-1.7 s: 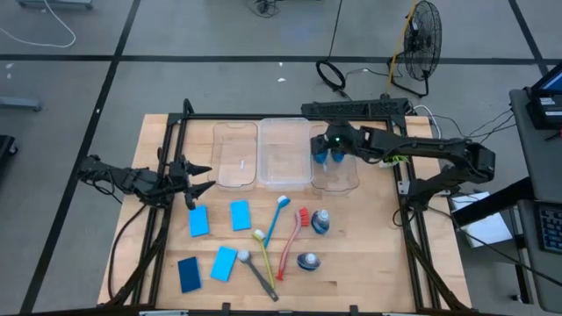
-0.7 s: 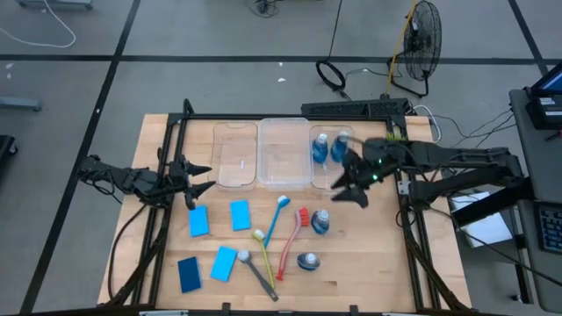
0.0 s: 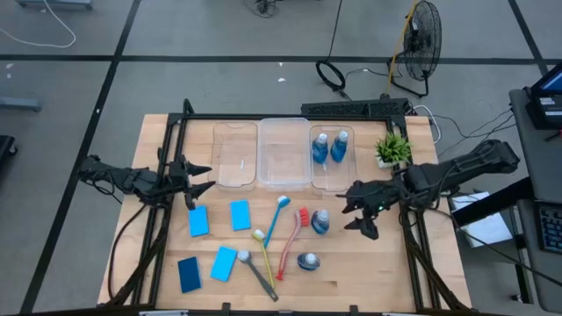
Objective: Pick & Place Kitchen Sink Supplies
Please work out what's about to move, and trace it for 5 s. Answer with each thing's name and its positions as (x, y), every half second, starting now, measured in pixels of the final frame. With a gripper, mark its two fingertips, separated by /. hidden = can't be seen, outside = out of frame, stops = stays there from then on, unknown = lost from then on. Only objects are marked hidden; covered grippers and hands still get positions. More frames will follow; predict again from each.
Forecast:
blue dish soap bottle: (321, 221) (321, 221) (321, 221) (321, 221) (321, 221) (320, 220) (320, 219) (326, 216) (333, 212) (341, 209) (341, 183)
robot's right gripper: (344, 228)/(343, 214) (331, 222)/(331, 208) (324, 218)/(326, 205) (320, 219)/(324, 206) (316, 222)/(320, 210) (315, 221)/(319, 209) (314, 217)/(319, 208) (316, 215)/(319, 208) (326, 207)/(328, 201) (348, 202)/(345, 195) (347, 184)/(347, 177)

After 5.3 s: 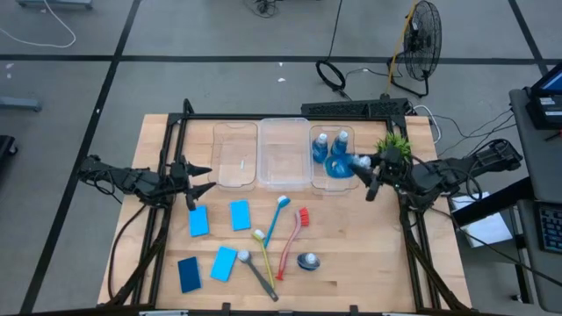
blue dish soap bottle: (345, 165) (351, 155) (351, 161) (348, 166) (346, 170) stops
robot's right gripper: (350, 163)/(353, 156) (354, 153)/(360, 147) (351, 155)/(357, 151) (345, 163)/(351, 159) (344, 164)/(349, 160) (342, 165)/(349, 160) (340, 165)/(348, 160) (340, 156)/(345, 149) (338, 185)/(335, 177) (342, 217)/(335, 206) (334, 246)/(327, 233)

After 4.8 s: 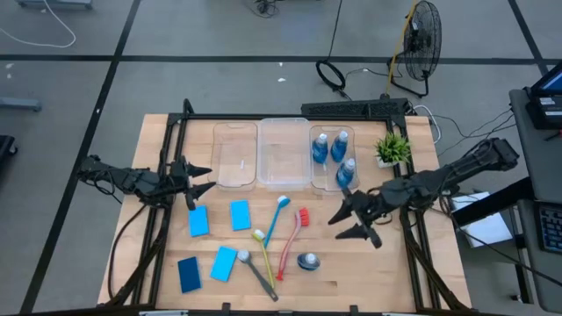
robot's left gripper: (213, 170)/(216, 182) (213, 170)/(216, 183) (216, 182)/(216, 195) stops
robot's right gripper: (336, 236)/(330, 224) (331, 260)/(325, 248) (321, 266)/(317, 254) (320, 259)/(317, 248) (320, 259)/(317, 248) (320, 261)/(316, 241) (321, 266)/(316, 245) (319, 263)/(315, 242) (313, 269)/(309, 249) (309, 273)/(304, 253) (306, 268)/(303, 254)

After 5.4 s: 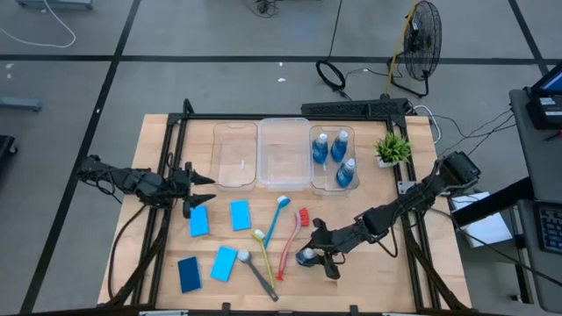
blue dish soap bottle: (306, 257) (312, 248) (328, 239) (321, 200) (320, 172) (326, 164) (328, 161) (325, 165) (324, 168) stops
robot's right gripper: (303, 262)/(302, 253) (310, 251)/(308, 242) (336, 237)/(329, 229) (319, 198)/(317, 189) (326, 156)/(330, 150) (327, 155)/(333, 150) (321, 156)/(328, 152) (321, 159)/(327, 156) (318, 165)/(323, 160) stops

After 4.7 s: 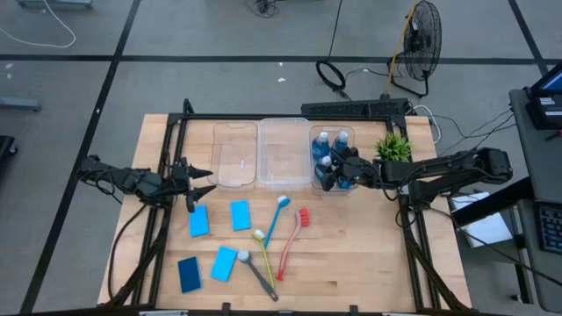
robot's left gripper: (213, 173)/(216, 186) (213, 173)/(216, 186) (213, 173)/(216, 186) (213, 173)/(216, 186) (213, 173)/(216, 186) (213, 173)/(216, 186) (213, 172)/(216, 185) (209, 161)/(212, 175) (213, 161)/(216, 176) (224, 179)/(226, 196) (198, 206)/(206, 216)
robot's right gripper: (317, 166)/(324, 161) (316, 168)/(324, 162) (316, 166)/(324, 159) (326, 153)/(332, 144) (336, 156)/(336, 152) (339, 165)/(338, 165) (352, 165)/(352, 165) (355, 168)/(355, 168) stops

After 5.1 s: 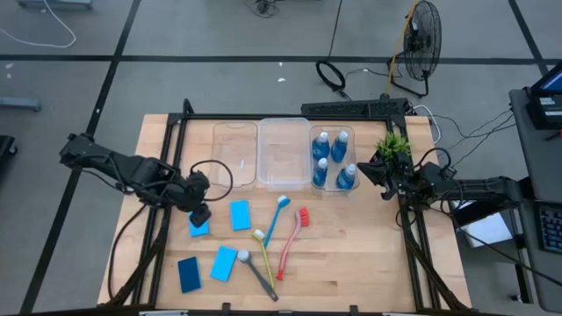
robot's left gripper: (202, 203)/(210, 214) (205, 198)/(215, 207) (184, 209)/(196, 214) (185, 208)/(198, 213) (186, 213)/(199, 217) (185, 217)/(198, 219) (191, 220)/(203, 223) (193, 221)/(204, 223) (199, 219)/(200, 219) (196, 225)/(196, 225) (197, 226)/(198, 226)

